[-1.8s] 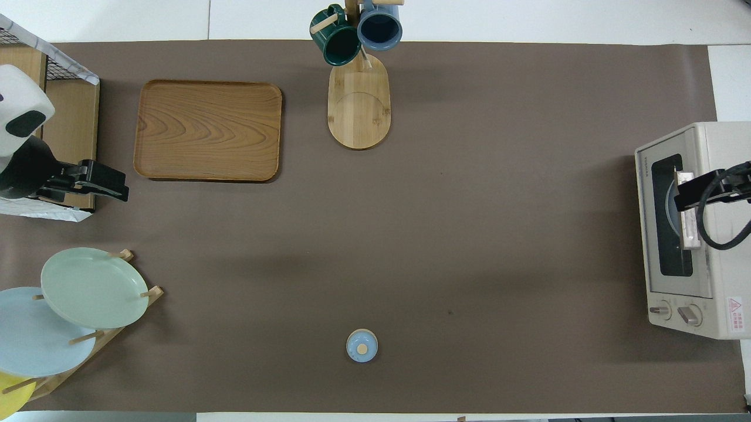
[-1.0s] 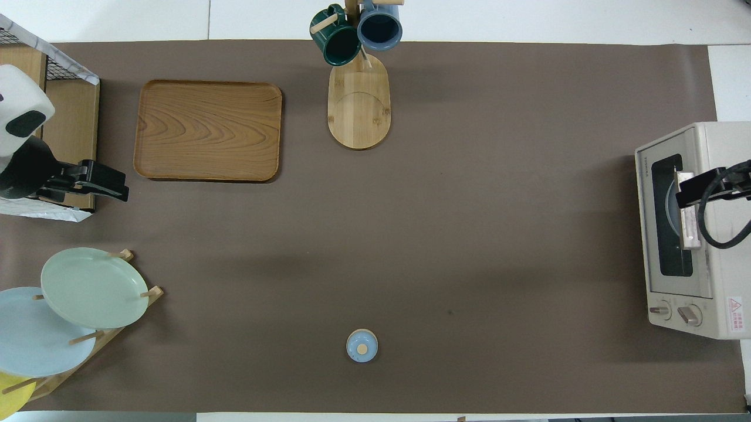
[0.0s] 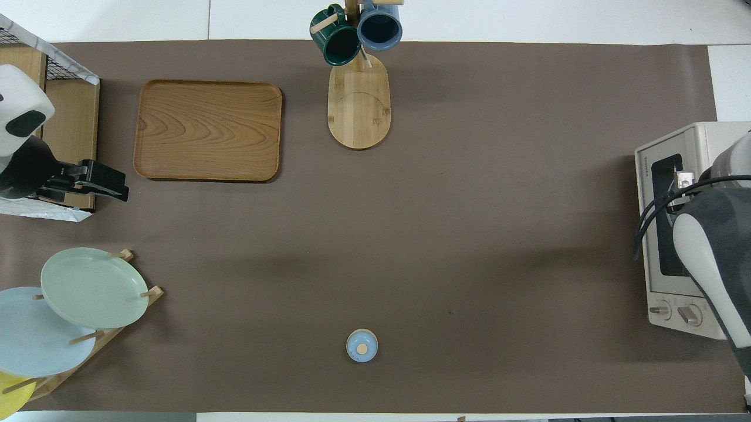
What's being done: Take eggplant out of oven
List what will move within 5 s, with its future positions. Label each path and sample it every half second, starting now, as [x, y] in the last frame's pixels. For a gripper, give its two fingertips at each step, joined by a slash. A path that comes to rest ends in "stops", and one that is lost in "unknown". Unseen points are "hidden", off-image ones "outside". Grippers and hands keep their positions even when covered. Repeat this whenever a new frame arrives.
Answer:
toaster oven door: [674, 215] [674, 215] [651, 215] [624, 218] [609, 220] stops
light blue plate: hidden hidden hidden [704, 209] [704, 209] hidden [664, 204] [667, 207] hidden [405, 226] [379, 236]
purple eggplant: hidden hidden hidden hidden hidden hidden hidden hidden hidden [408, 226] [385, 237]
robot's right gripper: [689, 210]/[688, 210] [690, 212]/[690, 212] [646, 207]/[645, 207] [581, 207]/[580, 208] [562, 211]/[561, 211] [580, 194]/[570, 196] [637, 216]/[616, 215] [623, 220]/[620, 221] [558, 210]/[556, 210] [410, 215]/[409, 215] [339, 233]/[338, 232]

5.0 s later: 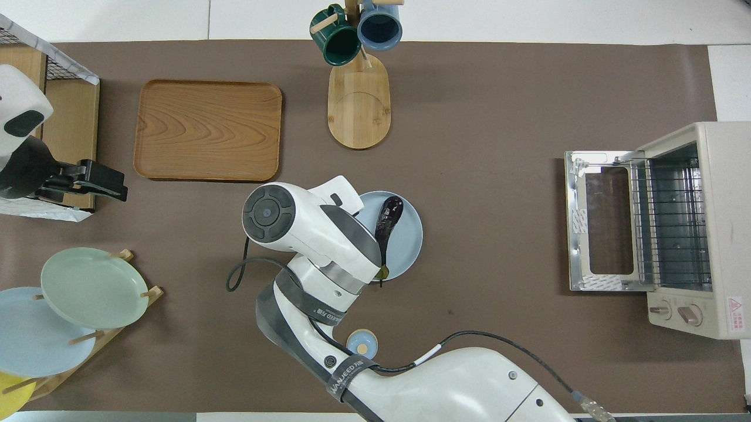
toaster oven door: [607, 220] [607, 220] [607, 220] [607, 220] [607, 220] [611, 219] [641, 216] [667, 215] [674, 215] stops
purple eggplant: [385, 237] hidden [367, 226] [367, 226] [367, 226] [367, 226] [367, 226] [368, 225] [336, 200] [245, 153] [195, 128]
robot's left gripper: [120, 193]/[59, 194] [117, 188]/[56, 190] [175, 179]/[117, 180] [344, 205]/[296, 203] [386, 226]/[345, 220] [389, 230]/[348, 224] [390, 233]/[351, 227] [380, 232]/[362, 229] [362, 214]/[348, 213] [242, 139]/[227, 141] [199, 125]/[185, 127]
robot's right gripper: [339, 233]/[338, 232] [375, 207]/[362, 205] [508, 191]/[507, 191] [548, 219]/[547, 219] [561, 224]/[561, 224] [569, 217]/[568, 217] [639, 206]/[639, 206] [684, 219]/[683, 220] [675, 225]/[669, 226] [701, 214]/[651, 221] [698, 208]/[639, 217]

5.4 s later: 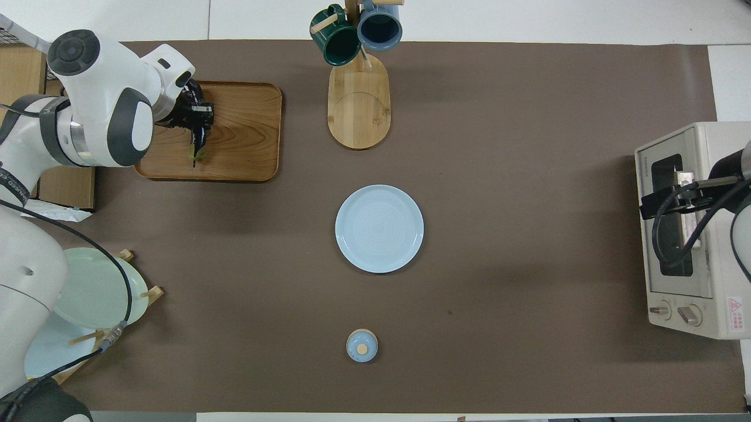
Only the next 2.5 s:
robot's left gripper: [205, 123]/[192, 124] [210, 124]/[178, 126] [150, 105]/[100, 112] [100, 155]/[36, 164] [127, 184]/[67, 193] [133, 185]/[73, 193]

